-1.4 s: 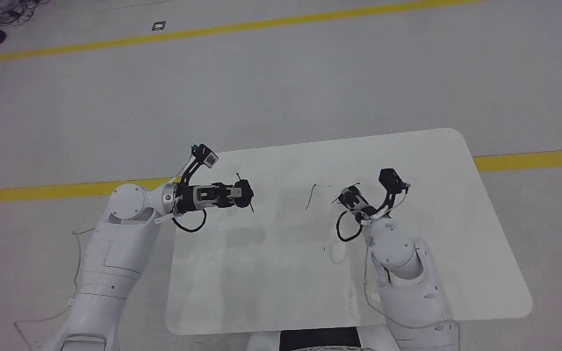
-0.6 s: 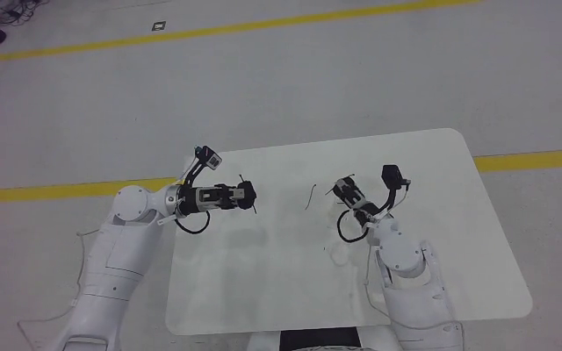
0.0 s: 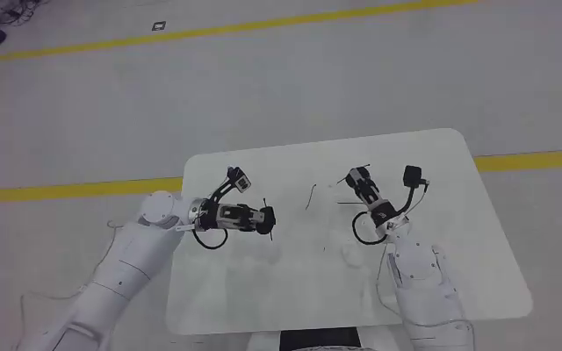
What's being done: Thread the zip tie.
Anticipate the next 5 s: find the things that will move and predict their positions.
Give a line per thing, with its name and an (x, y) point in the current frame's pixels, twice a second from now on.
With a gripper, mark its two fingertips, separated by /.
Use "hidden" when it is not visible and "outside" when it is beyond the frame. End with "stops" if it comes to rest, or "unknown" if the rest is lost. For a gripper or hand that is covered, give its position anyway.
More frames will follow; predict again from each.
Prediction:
black zip tie: (269, 219) (275, 229) (280, 238) (283, 241) (283, 241) (284, 241) (270, 240) (267, 233) (277, 235) (277, 231) (278, 229)
black zip tie: (353, 173) (353, 172) (353, 171) (347, 164) (337, 155) (334, 155) (334, 155) (334, 155) (334, 155) (334, 155) (329, 153)
left gripper: (274, 218)/(272, 221) (280, 228)/(278, 230) (286, 237)/(285, 239) (289, 240)/(287, 243) (289, 240)/(287, 243) (291, 240)/(289, 243) (277, 240)/(275, 242) (273, 233)/(271, 236) (283, 234)/(281, 237) (283, 230)/(282, 233) (284, 228)/(282, 231)
right gripper: (350, 171)/(353, 171) (350, 171)/(353, 171) (350, 170)/(353, 170) (345, 163)/(347, 163) (334, 153)/(337, 153) (331, 153)/(334, 153) (331, 153)/(334, 153) (331, 153)/(334, 153) (331, 153)/(334, 153) (331, 153)/(334, 153) (326, 150)/(328, 149)

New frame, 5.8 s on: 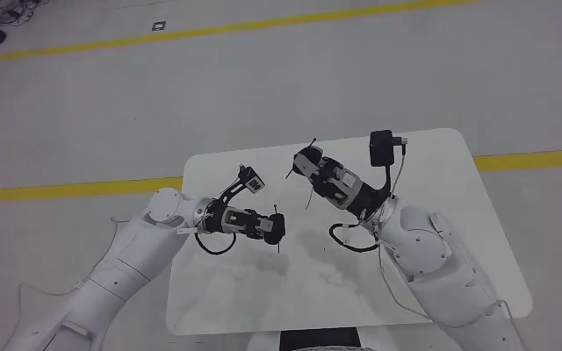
black zip tie: (300, 158) (290, 158) (284, 168) (282, 182) (274, 193) (274, 197) stops
right gripper: (295, 156)/(298, 154) (284, 157)/(286, 155) (277, 168)/(279, 166) (275, 183)/(277, 180) (268, 195)/(270, 192) stops

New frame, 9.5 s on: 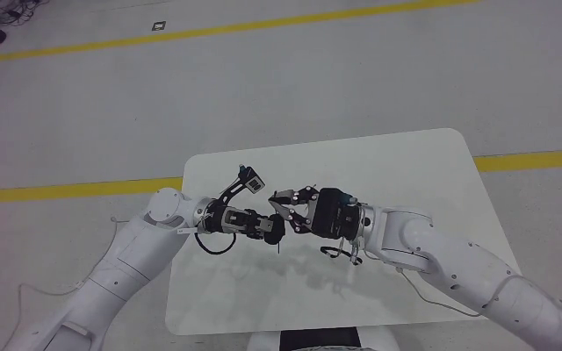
black zip tie: (278, 229) (278, 229) (278, 229) (278, 229) (278, 229) (279, 228) (281, 227) (280, 228) (279, 228) (273, 226) (267, 223)
black zip tie: (275, 202) (275, 202) (276, 202) (276, 202) (276, 203) (277, 202) (278, 201) (278, 203) (276, 203) (268, 200) (259, 197)
left gripper: (284, 228)/(282, 231) (284, 228)/(282, 231) (284, 228)/(282, 231) (284, 228)/(282, 231) (284, 228)/(282, 231) (285, 227)/(284, 230) (287, 226)/(285, 229) (286, 227)/(284, 229) (285, 228)/(283, 230) (279, 225)/(277, 227) (273, 222)/(271, 224)
right gripper: (268, 201)/(270, 198) (268, 201)/(270, 198) (269, 200)/(270, 198) (269, 201)/(271, 198) (270, 201)/(272, 199) (271, 201)/(273, 198) (271, 200)/(273, 197) (271, 201)/(273, 199) (273, 203)/(277, 197) (280, 203)/(294, 182) (288, 204)/(312, 167)

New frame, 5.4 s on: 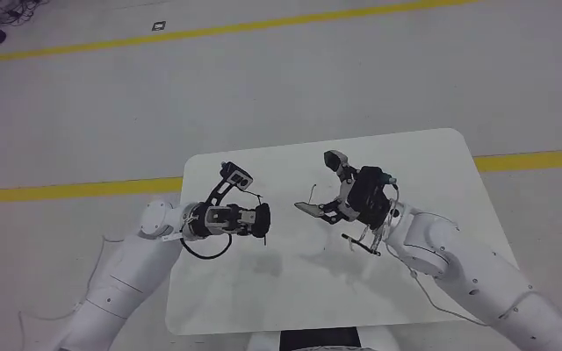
right gripper: (294, 204)/(326, 154) (295, 204)/(326, 157) (291, 205)/(319, 161) (285, 206)/(312, 161) (278, 206)/(305, 161) (272, 206)/(298, 161) (270, 204)/(296, 160) (268, 202)/(293, 159) stops

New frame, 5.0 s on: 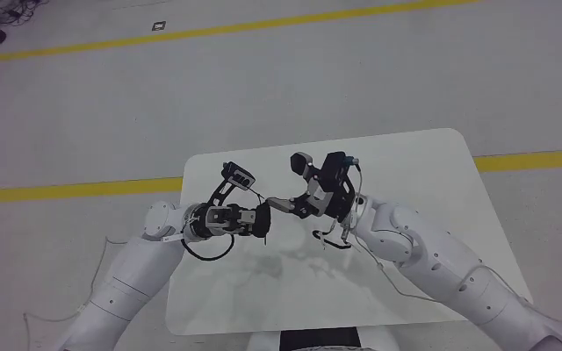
right gripper: (266, 199)/(292, 156) (265, 202)/(290, 159) (262, 202)/(287, 160) (261, 199)/(284, 160) (260, 195)/(279, 163) (260, 194)/(276, 166) (261, 196)/(277, 168) (260, 196)/(272, 173) (262, 195)/(269, 181) (261, 196)/(267, 185) (260, 197)/(264, 189)

